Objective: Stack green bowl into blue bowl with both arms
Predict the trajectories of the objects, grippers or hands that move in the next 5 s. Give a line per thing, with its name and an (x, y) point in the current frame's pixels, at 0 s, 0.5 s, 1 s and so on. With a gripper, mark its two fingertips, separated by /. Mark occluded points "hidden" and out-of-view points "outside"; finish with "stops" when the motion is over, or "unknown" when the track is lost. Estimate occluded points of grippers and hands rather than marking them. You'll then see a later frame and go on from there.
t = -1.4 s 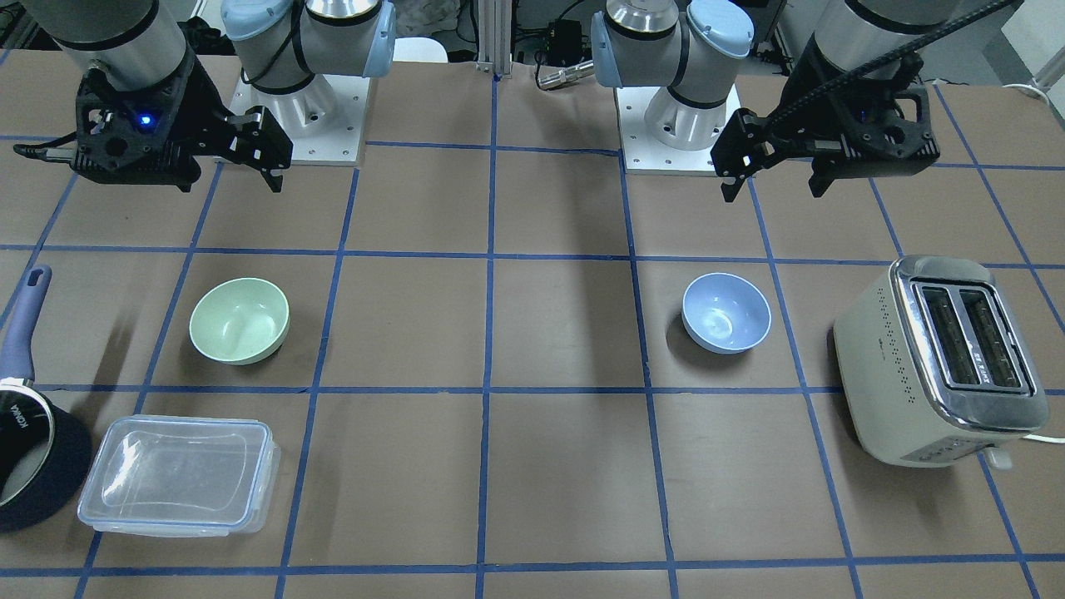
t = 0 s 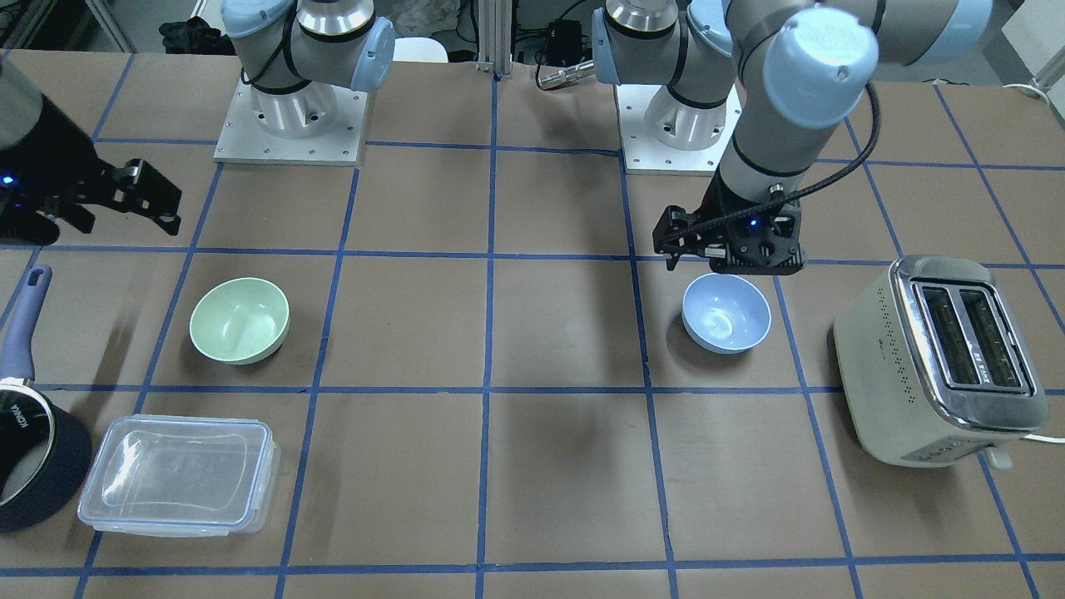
green bowl: (240, 321) (240, 321) (240, 321) (240, 321) (232, 324) (218, 329) (215, 330) (214, 331) (283, 337) (406, 348) (494, 356)
blue bowl: (727, 313) (727, 313) (723, 313) (718, 313) (652, 326) (546, 342) (518, 356) (502, 369) (496, 374) stops
robot's left gripper: (740, 265)/(671, 265) (708, 291)/(650, 291) (703, 306)/(650, 307) (679, 313)/(666, 313) (614, 325)/(610, 325) (494, 346)/(491, 346) (463, 370)/(459, 370) (458, 381)/(438, 382) (579, 364)/(507, 360) (763, 294)/(683, 286) (793, 241)/(710, 235)
robot's right gripper: (176, 232)/(97, 230) (157, 306)/(85, 311) (200, 334)/(136, 340) (222, 333)/(170, 339) (210, 333)/(197, 334) (186, 336)/(183, 337) (153, 338)/(150, 339) (157, 339)/(154, 340) (243, 345)/(240, 345) (396, 350)/(392, 350) (451, 361)/(448, 361)

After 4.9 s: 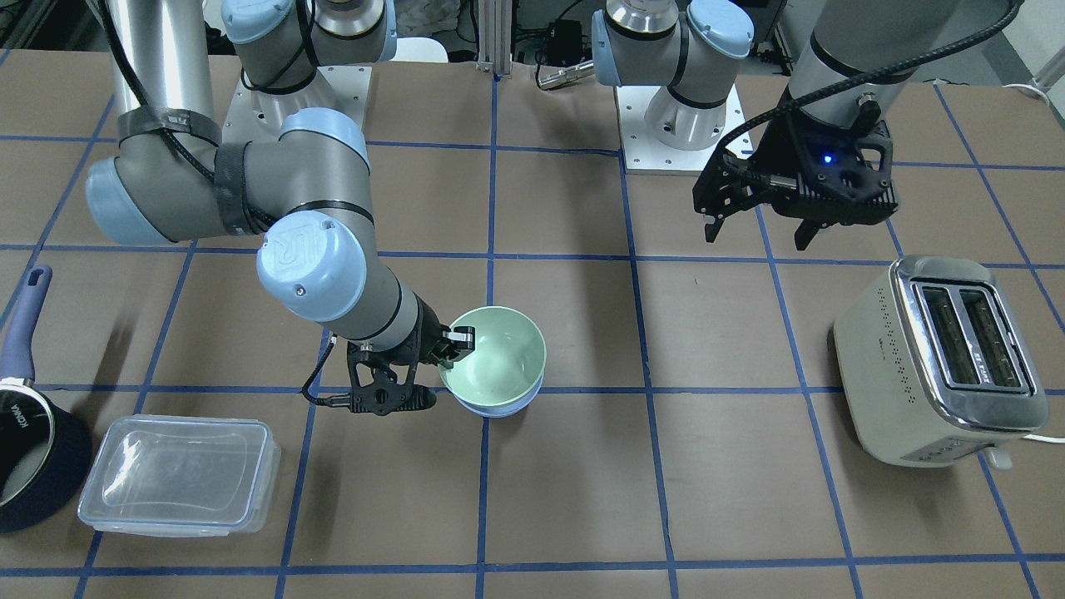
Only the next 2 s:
robot's left gripper: (793, 246)/(711, 239) (794, 232)/(710, 228) (791, 228)/(706, 222) stops
robot's right gripper: (448, 359)/(444, 359) (451, 360)/(448, 360) (455, 371)/(442, 372) (428, 356)/(364, 355) (324, 278)/(248, 270)

